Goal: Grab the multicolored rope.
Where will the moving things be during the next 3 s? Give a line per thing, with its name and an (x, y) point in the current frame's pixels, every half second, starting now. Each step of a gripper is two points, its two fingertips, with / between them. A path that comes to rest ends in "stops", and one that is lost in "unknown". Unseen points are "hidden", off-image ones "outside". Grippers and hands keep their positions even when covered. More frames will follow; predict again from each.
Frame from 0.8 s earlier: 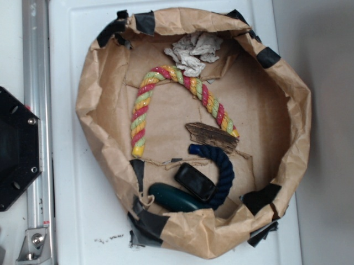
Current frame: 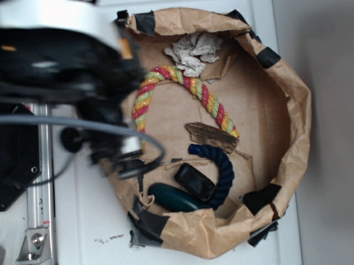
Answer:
robot gripper: (115, 115)/(117, 60) (134, 107)/(133, 55) (154, 98)/(150, 50) (167, 92)/(160, 51) (176, 88)/(166, 54) (173, 90)/(167, 68) (172, 91)/(168, 76)

